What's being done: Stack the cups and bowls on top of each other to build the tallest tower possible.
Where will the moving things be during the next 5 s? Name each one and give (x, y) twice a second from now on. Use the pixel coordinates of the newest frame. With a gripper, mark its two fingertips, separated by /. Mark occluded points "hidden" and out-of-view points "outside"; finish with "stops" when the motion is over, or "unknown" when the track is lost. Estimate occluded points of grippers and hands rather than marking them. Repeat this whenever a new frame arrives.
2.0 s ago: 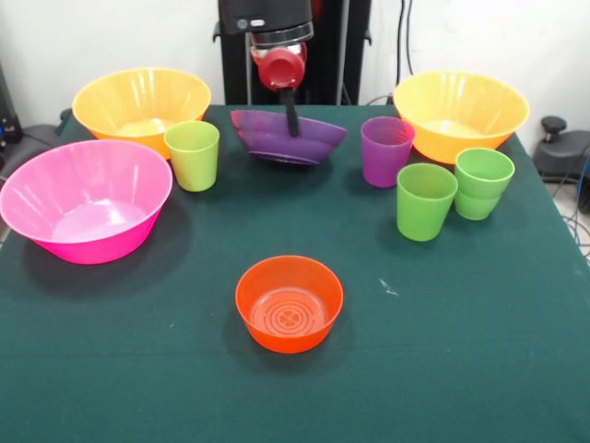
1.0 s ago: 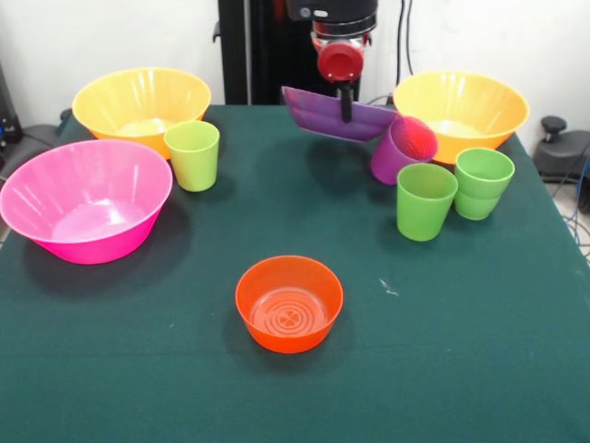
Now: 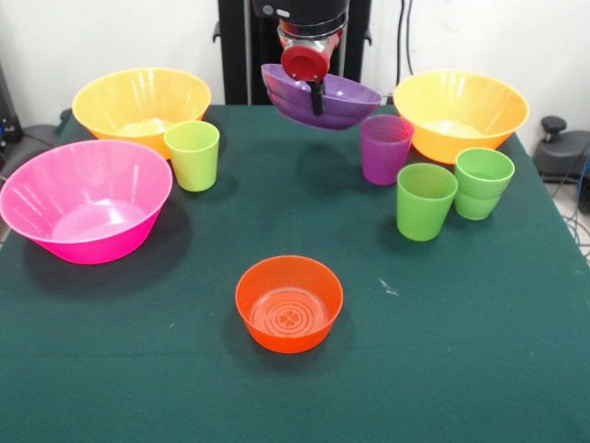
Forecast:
purple bowl: (320, 97) (329, 104) (341, 106) (352, 83) (359, 90) (356, 112) (347, 120) (343, 119) (340, 107) (328, 105) (323, 126)
gripper: (323, 106)/(323, 106) (335, 112)/(335, 112) (357, 118)/(357, 118) (354, 104)/(354, 104) (343, 115)/(343, 115) (324, 150)/(324, 150) (310, 164)/(310, 164) (309, 159)/(309, 159) (306, 140)/(306, 140) (284, 128)/(284, 128) (276, 155)/(276, 155)

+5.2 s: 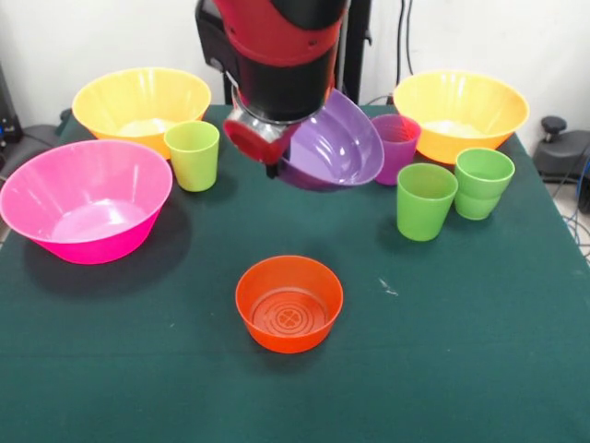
purple bowl: (324, 138) (345, 154) (360, 144) (371, 107) (374, 97) (381, 117) (413, 152) (455, 155) (463, 110) (454, 81) (454, 67)
gripper: (280, 164)/(280, 164) (301, 186)/(301, 186) (312, 182)/(312, 182) (321, 142)/(321, 142) (321, 127)/(321, 127) (319, 146)/(319, 146) (356, 191)/(356, 191) (399, 204)/(399, 204) (417, 167)/(417, 167) (409, 130)/(409, 130) (418, 129)/(418, 129)

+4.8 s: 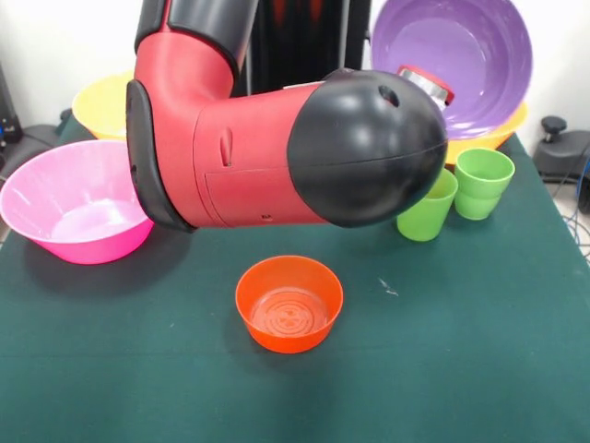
purple bowl: (452, 65) (458, 71) (478, 255) (414, 341) (388, 317) (383, 280) (341, 256) (327, 257) (345, 266) (389, 274) (381, 284)
gripper: (411, 124)/(411, 124) (422, 133)/(422, 133) (438, 238)/(438, 238) (403, 373)/(403, 373) (379, 351)/(379, 351) (385, 324)/(385, 324) (333, 304)/(333, 304) (308, 303)/(308, 303) (317, 316)/(317, 316) (372, 334)/(372, 334) (395, 346)/(395, 346)

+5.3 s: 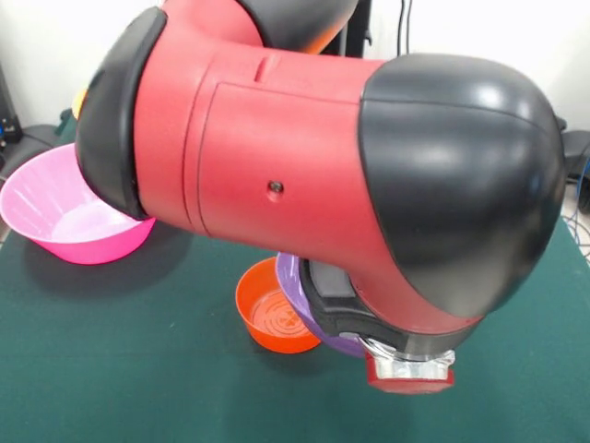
purple bowl: (369, 291) (373, 291) (379, 297) (363, 303) (324, 304) (259, 288) (214, 230) (280, 213) (371, 211) (442, 194) (474, 187)
gripper: (400, 351)/(400, 351) (408, 354)/(408, 354) (425, 357)/(425, 357) (422, 359)/(422, 359) (355, 361)/(355, 361) (263, 348)/(263, 348) (205, 267)/(205, 267) (224, 221)/(224, 221) (330, 247)/(330, 247) (408, 230)/(408, 230) (436, 236)/(436, 236)

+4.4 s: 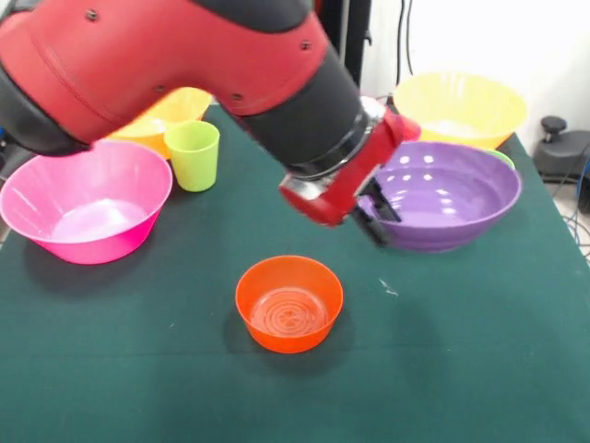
purple bowl: (435, 196) (467, 189) (467, 205) (445, 235) (414, 254) (371, 256) (340, 258) (320, 256) (309, 252) (310, 249) (305, 240)
gripper: (391, 236)/(391, 236) (433, 231)/(433, 231) (428, 254)/(428, 254) (396, 283)/(396, 283) (367, 311)/(367, 311) (331, 312)/(331, 312) (299, 316)/(299, 316) (268, 311)/(268, 311) (254, 309)/(254, 309) (261, 306)/(261, 306) (257, 298)/(257, 298)

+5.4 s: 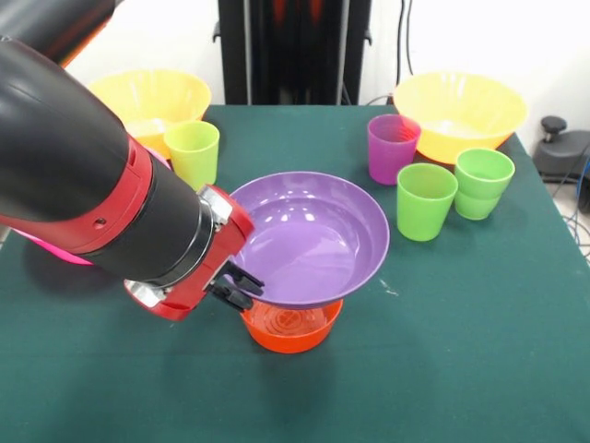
purple bowl: (304, 240) (294, 281) stops
gripper: (257, 298)/(257, 298) (277, 275)/(251, 309) (281, 271)/(254, 307) (285, 271)/(258, 307) (265, 246)/(236, 284) (223, 187)/(191, 227) (174, 149)/(143, 185) (216, 193)/(188, 225) (279, 175)/(256, 208) (264, 79)/(237, 113) (244, 50)/(214, 82)

